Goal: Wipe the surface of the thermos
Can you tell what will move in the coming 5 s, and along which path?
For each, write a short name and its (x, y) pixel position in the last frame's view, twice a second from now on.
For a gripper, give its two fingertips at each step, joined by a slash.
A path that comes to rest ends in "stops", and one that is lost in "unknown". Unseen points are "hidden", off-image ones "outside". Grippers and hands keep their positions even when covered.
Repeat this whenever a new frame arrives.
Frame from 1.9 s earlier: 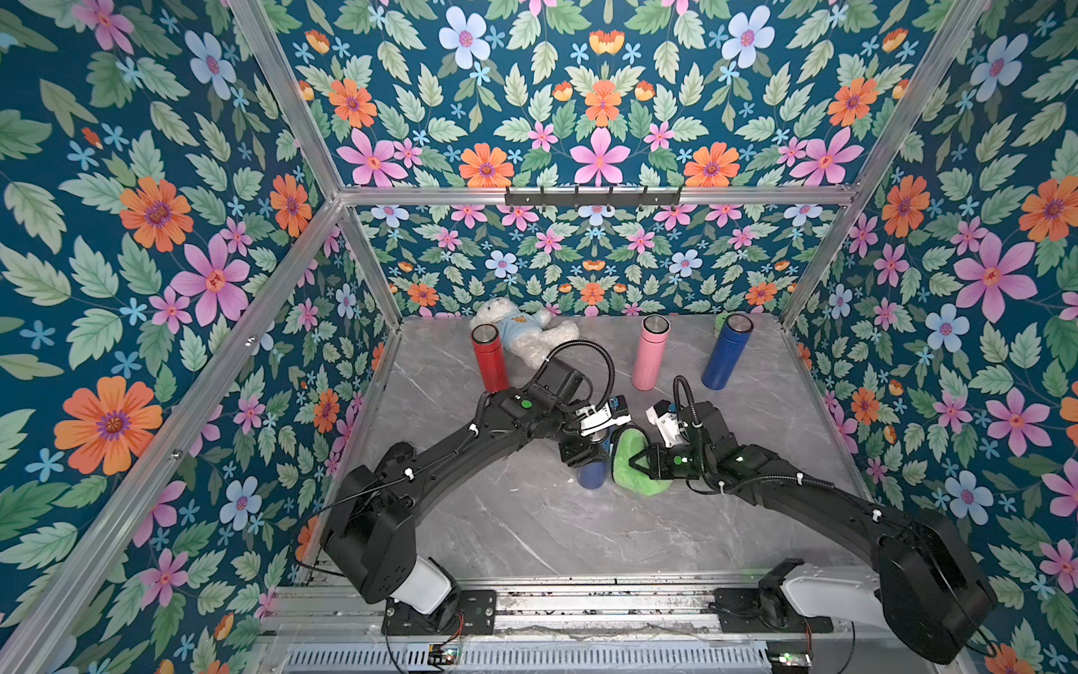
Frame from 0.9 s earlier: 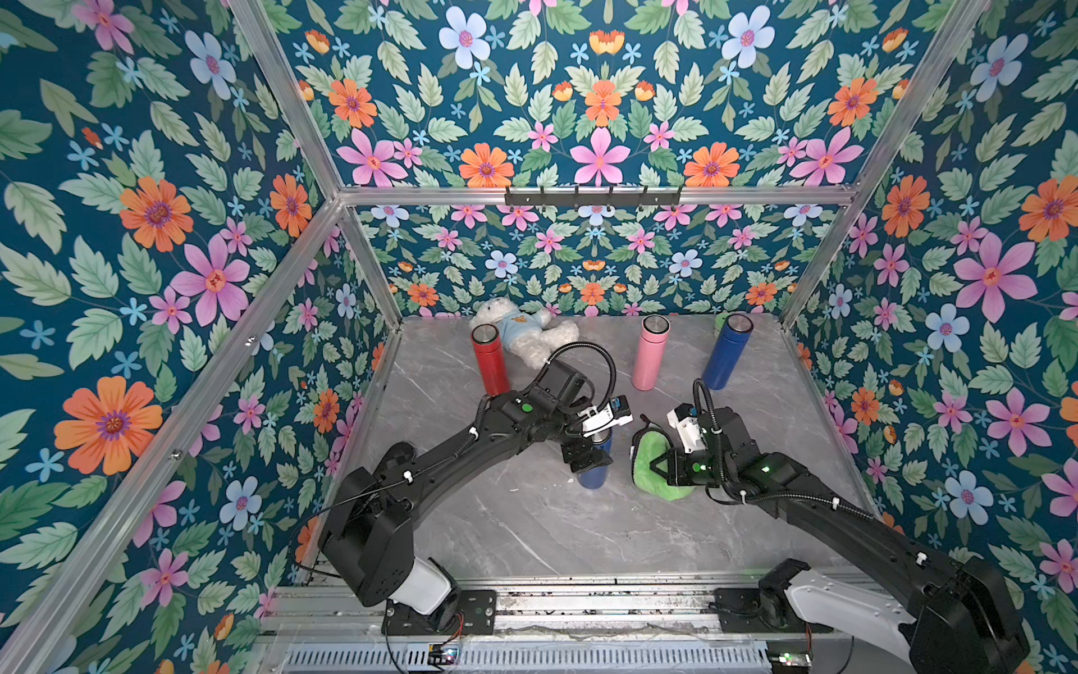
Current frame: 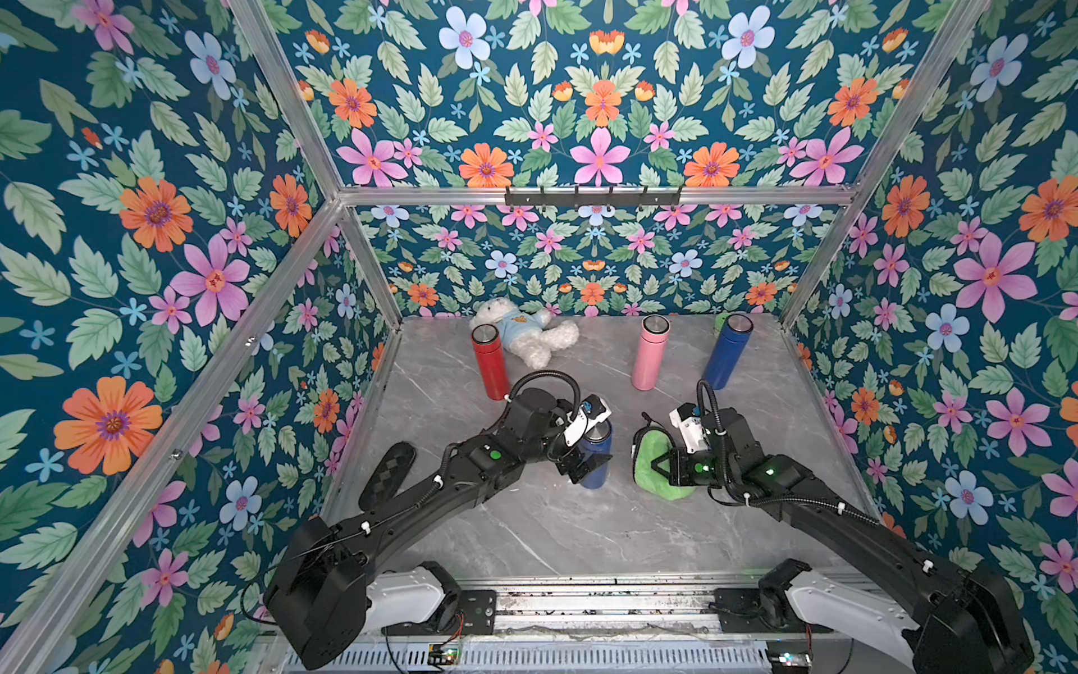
green cloth: (662, 465) (666, 465) (673, 467) (677, 469) (672, 456) (638, 442) (598, 420) (597, 420) (606, 426) (615, 428) (624, 430)
robot's left gripper: (588, 416)/(611, 457) (585, 417)/(611, 456) (589, 414)/(615, 454) (594, 414)/(617, 449) (600, 415)/(617, 441) (605, 415)/(621, 442) (606, 413)/(623, 440) (604, 412)/(619, 439) (594, 402)/(613, 424) (595, 404)/(614, 427) (606, 411)/(621, 436)
robot's right gripper: (651, 465)/(655, 465) (655, 464)/(658, 464) (664, 468)/(667, 468) (666, 470)/(670, 470) (664, 457)/(667, 458) (625, 445)/(629, 445) (590, 422)/(593, 421) (598, 437)/(601, 436) (596, 427)/(600, 426) (601, 429)/(604, 429) (618, 431)/(622, 430)

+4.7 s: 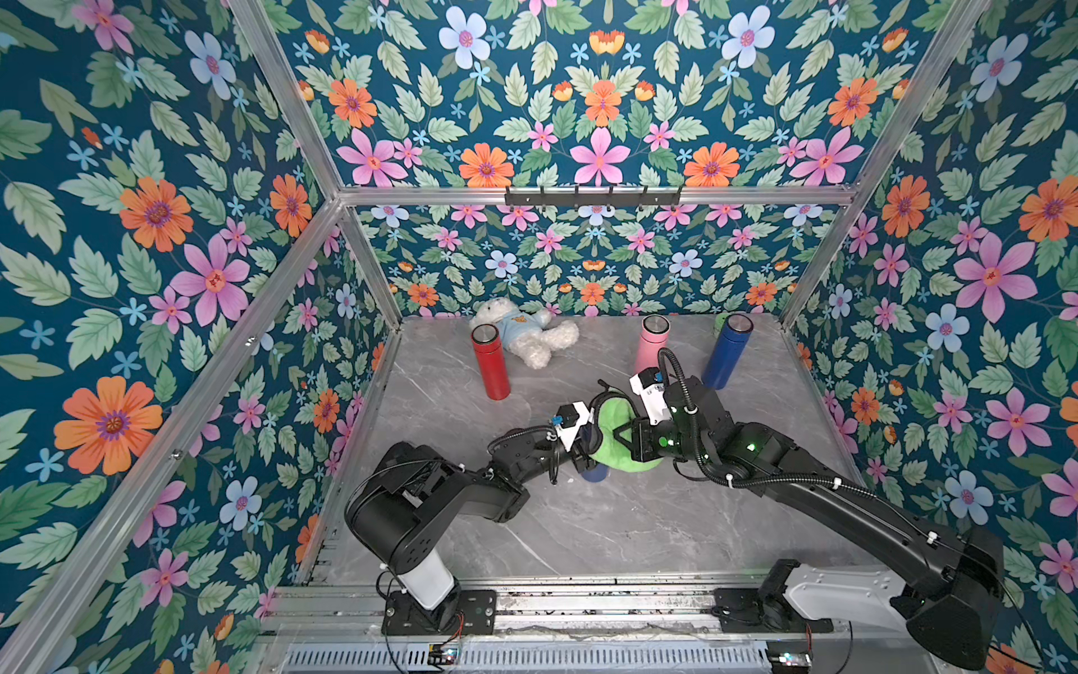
blue thermos: (593, 445) (596, 447) (599, 447) (599, 448) (589, 446) (569, 426) (562, 415) (558, 415) (560, 422) (555, 418) (553, 412)
green cloth: (625, 435) (623, 426) (599, 411) (601, 411) (640, 431) (652, 448) (628, 441) (625, 435) (626, 432) (630, 440) (617, 438)
robot's left gripper: (603, 409)/(619, 435) (607, 412)/(622, 438) (607, 408)/(622, 433) (607, 411)/(622, 436) (584, 405)/(604, 421) (526, 397)/(536, 388) (519, 398)/(523, 385) (512, 400)/(517, 389) (510, 400)/(518, 390) (511, 399)/(519, 388) (512, 390)/(519, 378)
robot's right gripper: (615, 433)/(618, 432) (617, 424)/(621, 423) (599, 416)/(603, 415) (589, 407)/(592, 407) (644, 436)/(648, 436) (645, 449)/(649, 449) (615, 437)/(619, 437) (611, 430)/(614, 430) (626, 439)/(630, 439) (614, 428)/(618, 429) (600, 436)/(604, 436)

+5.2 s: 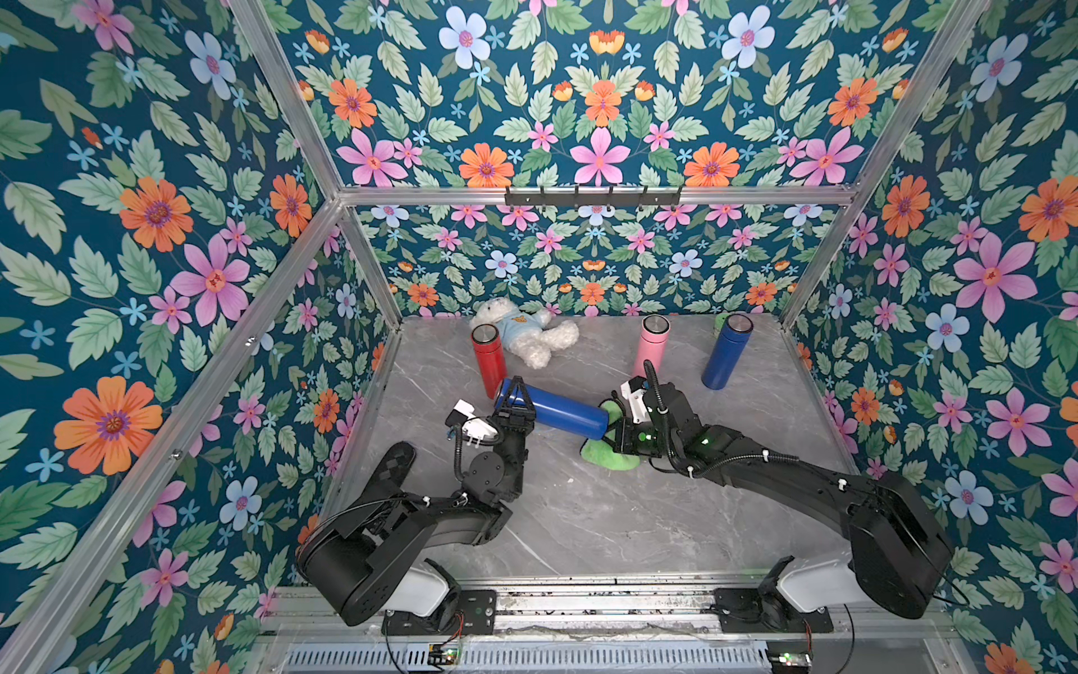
blue thermos: (552, 409) (552, 412) (556, 411) (559, 416) (559, 421) (559, 420) (561, 415) (564, 412) (574, 384) (568, 363) (568, 361)
green cloth: (613, 438) (624, 432) (622, 430) (630, 413) (623, 416) (630, 420) (627, 420) (634, 413) (682, 449) (697, 462) (689, 458)
robot's left gripper: (510, 389)/(518, 378) (509, 395)/(515, 385) (513, 392)/(522, 383) (516, 397)/(526, 388) (515, 399)/(528, 391) (514, 397)/(525, 389) (515, 393)/(523, 386) (519, 393)/(533, 388) (552, 346)/(579, 352) (548, 327)/(574, 331) (554, 331)/(579, 338)
robot's right gripper: (599, 434)/(602, 434) (610, 426)/(613, 426) (607, 421)/(610, 422) (613, 411)/(616, 411) (607, 416)/(610, 417) (615, 418)/(618, 419) (612, 416)/(615, 417) (622, 404)/(625, 405) (680, 448)/(683, 449) (690, 462)/(693, 462) (681, 457)/(685, 458)

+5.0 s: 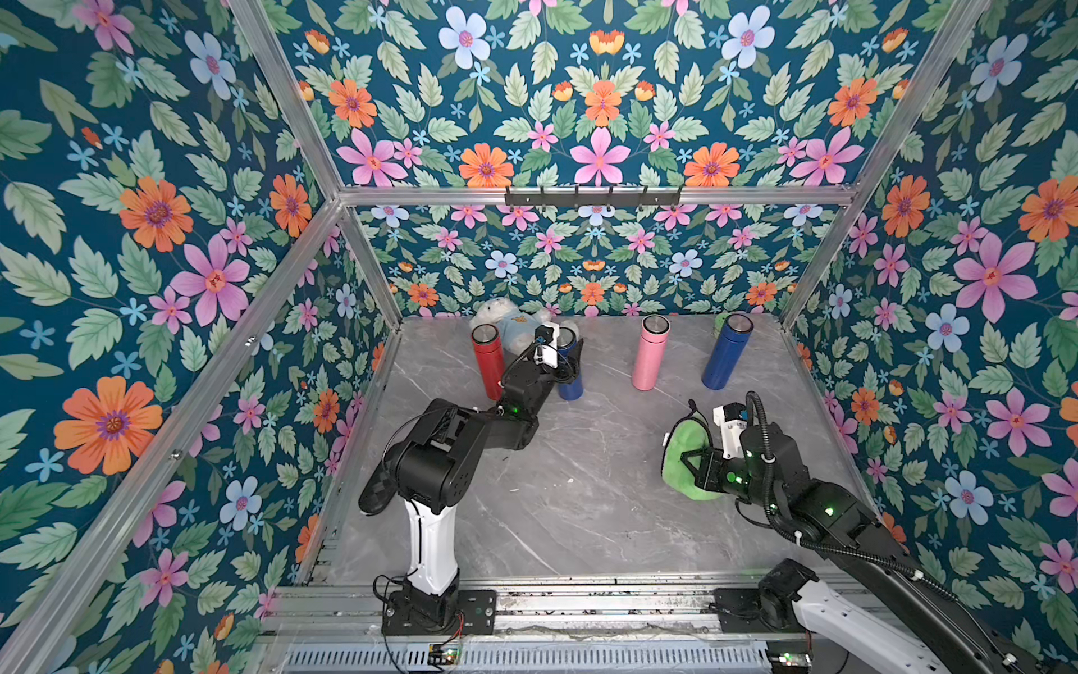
green cloth: (689, 458) (689, 457) (689, 457) (691, 458) (686, 460) (643, 468) (576, 463) (590, 465) (634, 467) (678, 468) (650, 472)
robot's left gripper: (554, 331)/(579, 338) (557, 330)/(582, 340) (556, 331)/(584, 341) (550, 331)/(587, 345) (537, 349)/(575, 362) (514, 372)/(556, 383) (492, 390)/(536, 400) (493, 397)/(537, 407) (536, 421)/(576, 440) (564, 424)/(603, 446) (538, 423)/(581, 439)
robot's right gripper: (681, 457)/(685, 458) (680, 454)/(684, 455) (682, 455)/(685, 455) (683, 456)/(687, 457) (676, 459)/(680, 460) (632, 468)/(636, 469) (568, 464)/(571, 464) (566, 468)/(602, 467) (585, 448)/(624, 445) (641, 427)/(683, 427) (597, 445)/(632, 440)

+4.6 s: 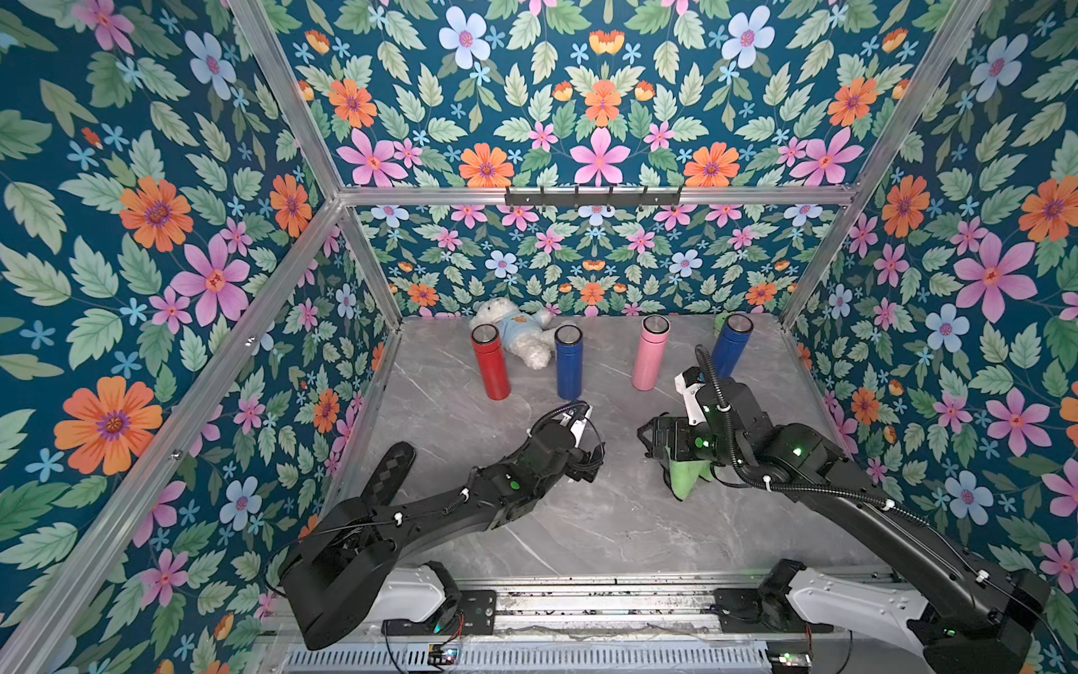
green cloth: (687, 468) (640, 473) (624, 477) (624, 483) (629, 478) (620, 475) (603, 477) (594, 468) (585, 462) (579, 462) (578, 454)
pink thermos: (650, 352) (650, 352) (650, 352) (650, 352) (650, 352) (650, 352) (650, 352) (650, 352) (650, 352) (650, 354) (645, 373)
robot's left gripper: (563, 423)/(602, 445) (530, 423)/(574, 438) (520, 428)/(564, 440) (583, 464)/(617, 490) (601, 472)/(632, 498) (604, 475)/(607, 476) (578, 479)/(582, 481) (568, 468)/(572, 470) (560, 467)/(564, 469) stops
robot's right gripper: (639, 432)/(680, 432) (580, 446)/(614, 439) (578, 438)/(610, 430) (648, 405)/(684, 408) (658, 378)/(695, 380) (653, 334)/(696, 340) (642, 317)/(679, 321) (639, 332)/(674, 333) (637, 342)/(670, 343) (642, 343)/(666, 343) (636, 361)/(662, 356)

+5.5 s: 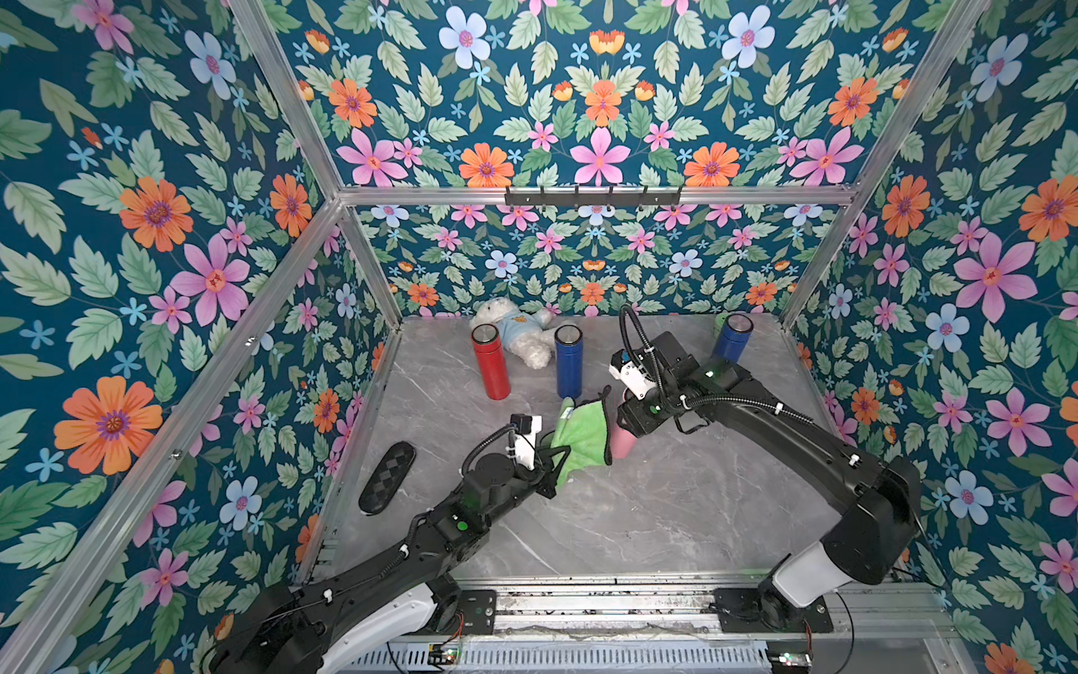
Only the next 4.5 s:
green cloth: (579, 440) (579, 439) (579, 445) (578, 459) (583, 469) (591, 465) (583, 464) (578, 440) (579, 446) (580, 451)
pink thermos: (628, 425) (612, 442) (605, 448) (603, 449) (602, 449) (601, 448) (604, 450) stops
robot's left gripper: (565, 446)/(569, 447) (586, 432)/(589, 433) (590, 431)/(592, 432) (586, 463)/(589, 463) (596, 469)/(598, 470) (600, 457)/(603, 458) (586, 465)/(589, 466) (586, 436)/(589, 437) (593, 426)/(596, 427) (589, 456)/(592, 456)
robot's right gripper: (619, 423)/(642, 406) (598, 452)/(616, 430) (596, 454)/(616, 432) (594, 452)/(615, 431) (592, 450)/(613, 430) (587, 442)/(609, 422) (590, 446)/(612, 427) (596, 459)/(617, 438) stops

